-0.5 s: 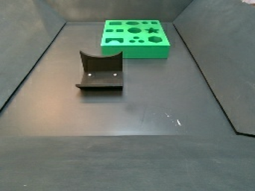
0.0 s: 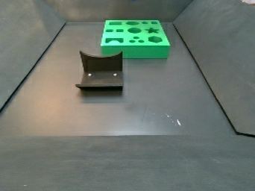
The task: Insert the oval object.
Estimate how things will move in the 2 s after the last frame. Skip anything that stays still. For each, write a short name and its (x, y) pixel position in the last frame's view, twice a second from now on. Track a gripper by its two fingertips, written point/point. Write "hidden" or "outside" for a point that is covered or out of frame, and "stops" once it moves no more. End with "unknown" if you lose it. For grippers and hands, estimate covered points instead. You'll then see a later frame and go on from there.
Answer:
blue oval peg: (133, 0) (134, 6) (135, 11) stops
robot gripper: outside outside (140, 6)/(131, 2) (138, 8)/(132, 4) (135, 9)/(133, 5)

